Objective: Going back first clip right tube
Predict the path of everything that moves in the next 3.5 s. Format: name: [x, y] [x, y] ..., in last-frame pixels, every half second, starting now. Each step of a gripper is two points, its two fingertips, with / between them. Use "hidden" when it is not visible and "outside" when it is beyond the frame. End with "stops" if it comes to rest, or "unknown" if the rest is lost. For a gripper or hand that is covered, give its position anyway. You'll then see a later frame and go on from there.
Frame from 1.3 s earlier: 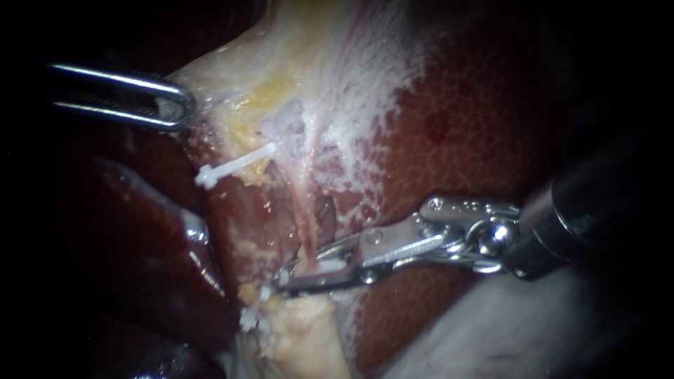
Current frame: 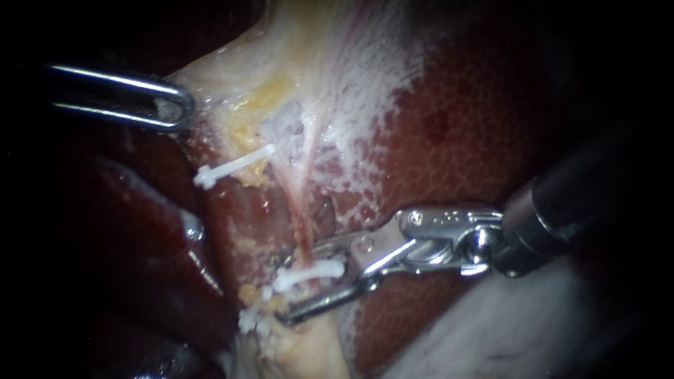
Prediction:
white plastic clip: [309, 274] [308, 275] [307, 276] [307, 276] [307, 276] [321, 278] [332, 278] [333, 278]
white plastic clip: [234, 165] [232, 166] [231, 167] [231, 167] [231, 167] [250, 183] [292, 195] [298, 196]
pale gallbladder with tube: [286, 97] [285, 98] [283, 99] [283, 99] [283, 99] [292, 107] [305, 113] [310, 114]
left gripper: [194, 109]/[190, 114] [191, 111]/[187, 114] [189, 112]/[184, 115] [189, 112]/[184, 115] [189, 113]/[184, 116] [210, 133]/[205, 137] [256, 159]/[251, 162] [262, 162]/[257, 165]
right gripper: [278, 259]/[282, 318] [301, 239]/[313, 304] [330, 219]/[346, 289] [379, 199]/[388, 274] [397, 193]/[409, 268] stops

